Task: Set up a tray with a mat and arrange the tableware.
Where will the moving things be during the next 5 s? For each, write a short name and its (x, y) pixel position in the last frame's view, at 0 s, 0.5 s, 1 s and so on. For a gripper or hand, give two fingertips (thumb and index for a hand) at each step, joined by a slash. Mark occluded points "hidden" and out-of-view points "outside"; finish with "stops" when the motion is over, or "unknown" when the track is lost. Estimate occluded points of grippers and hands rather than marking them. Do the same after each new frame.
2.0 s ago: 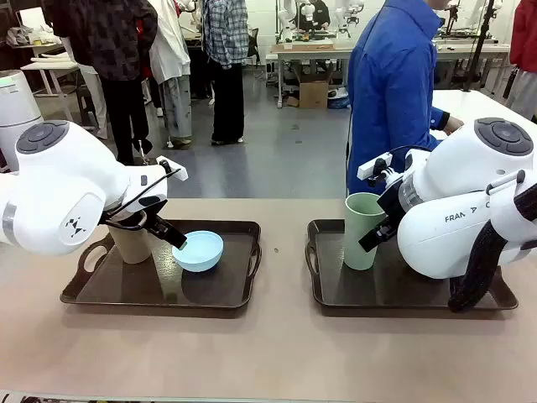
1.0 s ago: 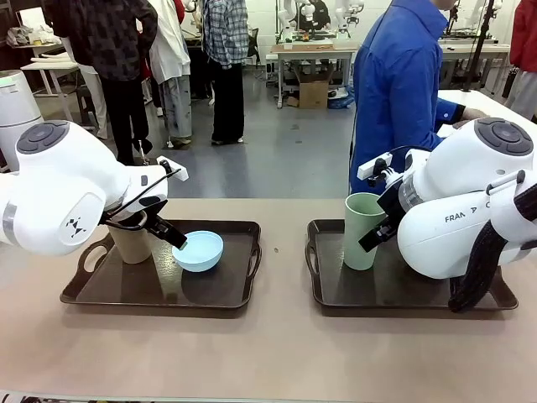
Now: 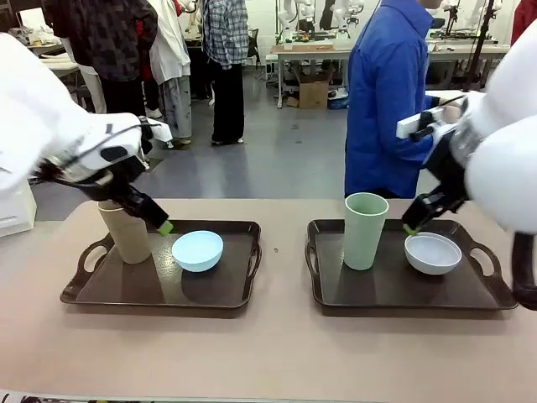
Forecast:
beige cloth mat: hidden hidden (438, 139) (416, 147) (382, 157) (366, 165) (372, 172) (380, 175) (379, 175) (373, 173) (366, 168)
hand on the left: outside outside (436, 128)/(435, 136) (409, 133)/(408, 143) (369, 150)/(365, 159) (349, 148)/(343, 157) (351, 156)/(345, 163) (356, 159)/(350, 166) (356, 155)/(349, 164) (352, 151)/(345, 161) (351, 141)/(346, 152)
hand on the right: (456, 113)/(462, 113) (446, 118)/(455, 121) (436, 123)/(448, 129) (417, 130)/(426, 136) (395, 139)/(402, 144) (387, 149)/(396, 155) (395, 157)/(405, 163) (408, 162)/(416, 169) (406, 163)/(414, 170) (400, 163)/(408, 171) (392, 166)/(398, 175)
robot's left gripper: (168, 229)/(139, 210) (119, 221)/(97, 217) (50, 173)/(47, 196) (31, 206)/(23, 234) (36, 205)/(24, 231) (35, 207)/(23, 234) (35, 207)/(23, 234) (35, 207)/(23, 234) (35, 208)/(23, 234) (35, 206)/(24, 231) (63, 157)/(50, 163)
robot's right gripper: (445, 209)/(407, 229) (500, 229)/(463, 231) outside/(517, 216) outside outside outside outside outside outside outside outside

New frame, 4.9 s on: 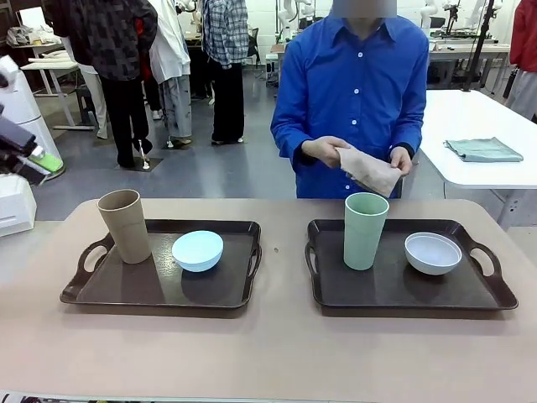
beige cloth mat: (368, 170) (360, 160) (357, 155) (354, 150) (364, 151) (365, 156) (364, 155) (365, 157) (364, 158) (362, 157) (356, 155)
hand on the left: (350, 146)/(342, 158) (354, 124)/(356, 136) (356, 125)/(359, 135) (358, 125)/(362, 133) (352, 125)/(354, 133) (362, 120)/(362, 136) (357, 113)/(358, 137) (354, 115)/(353, 138) (354, 119)/(352, 137) (348, 122)/(343, 134) (338, 121)/(334, 131)
hand on the right: (394, 165)/(402, 174) (382, 166)/(386, 176) (377, 150)/(379, 160) (371, 134)/(371, 143) (370, 119)/(372, 134) (364, 123)/(370, 138) (364, 120)/(367, 131) (354, 123)/(358, 131) (355, 124)/(358, 132) (358, 124)/(361, 131) (370, 126)/(366, 134)
robot's left gripper: (56, 166)/(43, 178) (136, 134)/(128, 114) (164, 124)/(153, 101) (164, 124)/(153, 101) (185, 133)/(176, 108) (218, 174)/(226, 157) (288, 192)/(289, 163) (299, 197)/(299, 167) (308, 195)/(304, 167) (322, 216)/(320, 192) (336, 229)/(337, 206)
robot's right gripper: outside outside (524, 204)/(475, 188) (521, 203)/(473, 186) (520, 205)/(472, 189) (503, 218)/(458, 210) (476, 223)/(435, 219) (473, 222)/(433, 217) (472, 231)/(432, 226) (478, 254)/(436, 248) (474, 252)/(433, 246)

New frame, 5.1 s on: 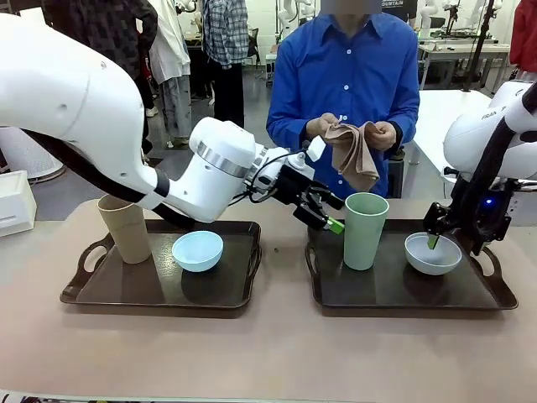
green cup: (364, 231) (369, 233) (373, 234) (375, 236) (378, 236) (378, 234) (376, 221) (373, 196) (373, 166) (366, 170) (367, 168)
pale lavender bowl: (433, 253) (433, 253) (433, 253) (433, 253) (433, 253) (426, 253) (426, 251) (435, 241) (469, 210) (480, 207) (481, 204)
beige cloth mat: (354, 154) (364, 158) (365, 159) (355, 153) (349, 146) (350, 135) (356, 137) (362, 139) (354, 155) (357, 139) (383, 165)
hand on the left: (336, 120)/(332, 131) (351, 120)/(346, 132) (352, 123)/(353, 133) (338, 122)/(340, 132) (321, 97)/(334, 104) (339, 83)/(353, 88) (357, 90)/(368, 98) (364, 99)/(368, 108) (321, 87)/(327, 96) (284, 78)/(295, 87) (280, 133)/(289, 142)
hand on the right: (373, 126)/(368, 134) (357, 119)/(362, 126) (361, 123)/(363, 129) (374, 122)/(376, 130) (377, 147)/(381, 156) (370, 135)/(368, 145) (374, 99)/(374, 108) (373, 100)/(373, 111) (383, 102)/(387, 112) (431, 73)/(424, 82) (470, 110)/(467, 121)
robot's left gripper: (341, 229)/(342, 206) (352, 245)/(354, 223) (365, 249)/(365, 225) (378, 257)/(378, 233) (386, 252)/(385, 244) (385, 247)/(385, 244) (382, 250)/(381, 233) (381, 220)/(378, 199) (377, 192)/(377, 167) (368, 195)/(368, 170) (370, 193)/(370, 168)
robot's right gripper: (474, 253)/(433, 247) (474, 254)/(432, 248) (471, 255)/(430, 250) (470, 256)/(429, 251) (449, 257)/(442, 256) (451, 258)/(440, 257) (446, 257)/(444, 257) (457, 244)/(456, 244) (494, 214)/(492, 213) (509, 208)/(507, 208) (510, 207)/(507, 206)

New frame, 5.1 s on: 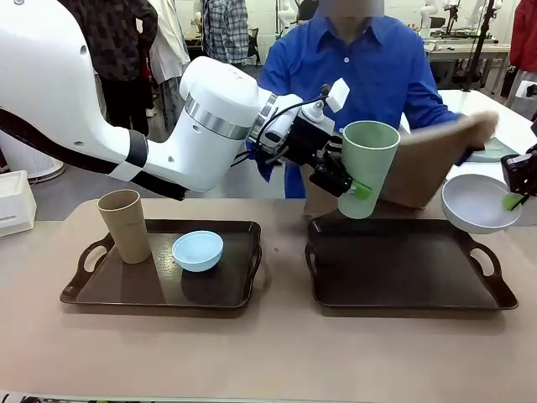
green cup: (367, 168) (367, 168) (367, 168) (367, 168) (367, 168) (367, 168) (367, 168) (367, 168) (368, 181) (373, 204) (377, 220)
pale lavender bowl: (482, 203) (482, 203) (482, 203) (482, 203) (482, 203) (482, 203) (482, 203) (482, 203) (472, 216) (452, 226) (439, 232)
beige cloth mat: (388, 170) (408, 229) (421, 270) (418, 284) (412, 280) stops
hand on the left: (279, 144)/(288, 153) (318, 221)/(321, 236) (326, 258)/(322, 276) (322, 251)/(313, 267) (315, 224)/(308, 235) (310, 202)/(305, 210) (308, 194)/(303, 203) (302, 195)/(297, 205) (303, 196)/(298, 206) outside outside
hand on the right: (478, 118)/(476, 129) (508, 213)/(519, 226) (524, 259)/(535, 273) (508, 253)/(519, 265) (477, 221)/(488, 230) (450, 201)/(461, 208) (420, 198)/(429, 206) (397, 197)/(403, 206) (404, 200)/(410, 208) (397, 194)/(402, 202) (384, 184)/(388, 190)
robot's left gripper: (370, 193)/(370, 168) (370, 193)/(370, 168) (370, 193)/(370, 168) (370, 193)/(370, 168) (370, 193)/(370, 168) (370, 193)/(370, 168) (370, 193)/(370, 168) (370, 193)/(370, 168) (370, 202)/(371, 177) (377, 233)/(379, 208) (382, 245)/(385, 220)
robot's right gripper: (510, 206)/(508, 206) (510, 206)/(508, 206) (510, 206)/(508, 206) (510, 206)/(508, 206) (510, 206)/(508, 206) (510, 206)/(508, 206) (510, 206)/(508, 206) (510, 206)/(508, 206) (505, 216)/(503, 216) (473, 233)/(471, 233) (462, 238)/(460, 237)

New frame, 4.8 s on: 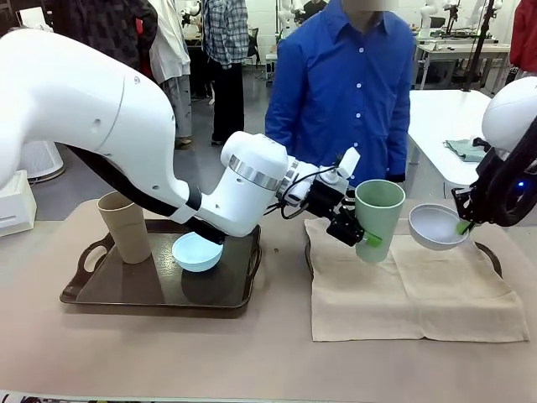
green cup: (377, 219) (377, 222) (375, 225) (372, 228) stops
pale lavender bowl: (439, 227) (439, 239) (439, 246) (438, 250) (438, 255) stops
teal cloth mat: (484, 150) (484, 150) hidden hidden hidden (482, 148) (470, 128) (452, 134) (435, 140) (406, 148) (357, 152)
hand on the left: outside outside outside outside (480, 149)/(488, 158) (500, 151)/(506, 159) (490, 127)/(492, 137) (462, 130)/(462, 142) (434, 134)/(433, 147) (397, 141)/(392, 154) (344, 142)/(334, 153)
hand on the right: (388, 187)/(393, 196) (377, 179)/(382, 182) (397, 162)/(401, 167) (424, 143)/(426, 151) (451, 123)/(452, 134) (477, 132)/(472, 139) (467, 117)/(462, 125) (451, 123)/(451, 129) (435, 129)/(440, 133) (413, 138)/(420, 141) (368, 141)/(377, 145)
robot's left gripper: (381, 243)/(383, 218) (382, 246)/(385, 220) (379, 253)/(383, 228) (375, 252)/(379, 227) (366, 252)/(368, 227) (339, 259)/(337, 238) (295, 240)/(286, 220) (228, 217)/(209, 196) (217, 208)/(193, 189) stops
robot's right gripper: (464, 232)/(462, 231) (462, 247)/(460, 246) (462, 254)/(461, 254) (479, 262)/(448, 255) (484, 252)/(457, 248) (515, 241)/(470, 235) outside/(494, 233) outside/(514, 227) stops

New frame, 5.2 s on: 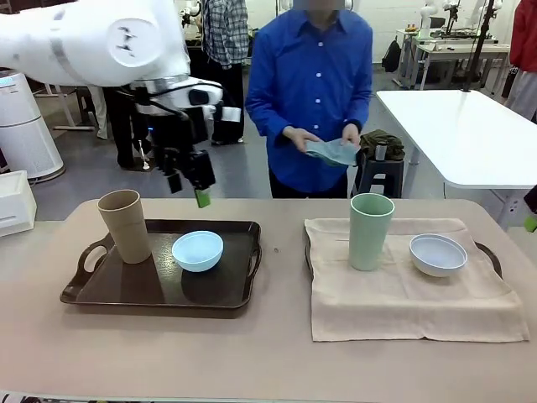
teal cloth mat: (333, 152) (268, 148) (240, 155) (212, 162) (194, 170) (190, 172) (191, 171) (185, 170) (180, 168) (188, 165) (190, 164)
hand on the left: (321, 140)/(309, 151) (256, 133)/(248, 139) (227, 138)/(222, 144) (199, 144)/(196, 149) (176, 152)/(173, 159) (165, 157)/(165, 166) (161, 158)/(165, 170) (155, 156)/(159, 169) (149, 154)/(154, 168) (154, 152)/(158, 166) (157, 149)/(160, 165)
hand on the right: (345, 140)/(354, 145) (284, 140)/(289, 150) (257, 152)/(262, 162) (229, 163)/(234, 173) (213, 167)/(219, 178) (210, 163)/(217, 174) (211, 162)/(217, 174) (207, 159)/(213, 172) (203, 155)/(210, 170) (212, 152)/(219, 166) (209, 144)/(218, 161)
robot's left gripper: (199, 204)/(173, 192) (110, 194)/(86, 198) (54, 176)/(42, 197) (16, 191)/outside (21, 192)/outside (7, 186)/outside stops
robot's right gripper: outside/(530, 227) outside outside outside outside outside stops

